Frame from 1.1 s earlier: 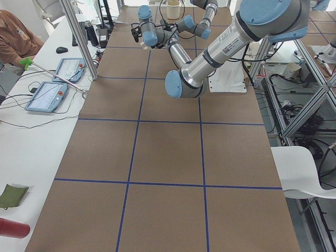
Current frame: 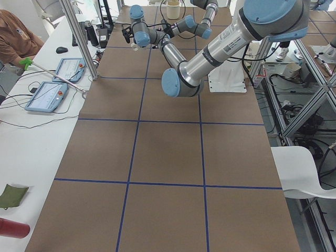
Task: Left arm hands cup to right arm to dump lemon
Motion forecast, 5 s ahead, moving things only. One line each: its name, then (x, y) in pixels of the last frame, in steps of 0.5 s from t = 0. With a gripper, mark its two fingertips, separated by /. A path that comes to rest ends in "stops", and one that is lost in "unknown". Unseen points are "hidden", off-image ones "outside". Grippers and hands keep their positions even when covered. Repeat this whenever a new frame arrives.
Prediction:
white mug: (137, 45) (124, 48) (116, 58) (109, 69) (117, 89) (129, 111) (147, 135) (155, 138) (160, 140) (162, 142) (162, 142)
robot's left gripper: (141, 47)/(141, 46) (129, 49)/(128, 49) (120, 59)/(120, 58) (113, 72)/(113, 71) (111, 87)/(111, 86) (129, 115)/(129, 114) (147, 137)/(147, 136) (157, 140)/(157, 139) (161, 144)/(160, 142) (161, 146)/(160, 133) (151, 146)/(152, 132)
robot's right gripper: (153, 47)/(150, 38) (153, 47)/(150, 37) (148, 44)/(145, 35) (143, 35)/(141, 27) (146, 24)/(144, 18) (156, 16)/(155, 11) (166, 14)/(164, 9) (167, 15)/(165, 10) (167, 15)/(165, 10) (166, 15)/(165, 10) (165, 13)/(164, 8)

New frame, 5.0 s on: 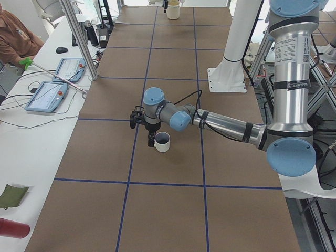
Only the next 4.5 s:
robot's left gripper: (152, 145)/(153, 131) (130, 157)/(136, 141) (134, 173)/(140, 155) (140, 181)/(146, 163) (139, 179)/(145, 161) stops
robot's right gripper: (165, 13)/(164, 8) (165, 7)/(164, 2) (172, 3)/outside (175, 3)/(174, 0) (175, 3)/outside (172, 2)/outside stops

